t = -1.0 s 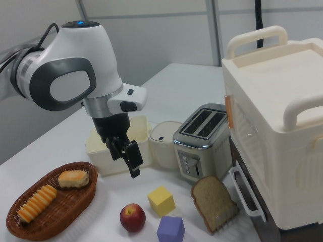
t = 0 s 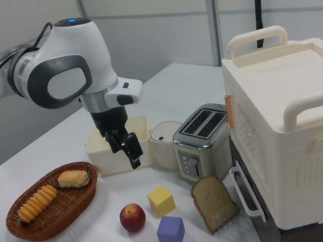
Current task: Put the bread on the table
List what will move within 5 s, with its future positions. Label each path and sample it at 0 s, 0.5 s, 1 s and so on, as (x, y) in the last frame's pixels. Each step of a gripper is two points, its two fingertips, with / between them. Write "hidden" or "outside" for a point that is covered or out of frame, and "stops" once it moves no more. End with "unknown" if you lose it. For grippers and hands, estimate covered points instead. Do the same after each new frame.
gripper: (137, 166)/(119, 152) (124, 172)/(107, 155) (99, 166)/(90, 149) (83, 167)/(82, 149) (62, 175)/(69, 157) (67, 183)/(77, 166) (71, 186)/(80, 168) (71, 187)/(80, 169) (73, 188)/(80, 171) (75, 186)/(79, 176) (77, 181)/(78, 179)

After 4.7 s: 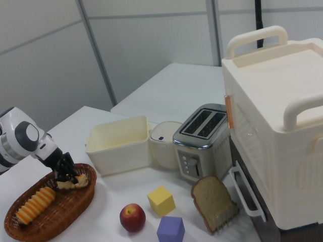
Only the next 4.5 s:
small golden bread roll: (72, 181) (66, 174) (59, 167) (73, 167) (87, 167) (101, 167) (111, 165) (122, 168) (133, 171) (143, 175)
gripper: (77, 182)/(78, 179) (74, 177)/(75, 174) (64, 165)/(64, 163) (81, 154)/(81, 152) (104, 153)/(104, 152) (109, 164)/(107, 163) (121, 162)/(119, 160) (123, 163)/(116, 154) (126, 163)/(117, 154) (136, 164)/(121, 153)

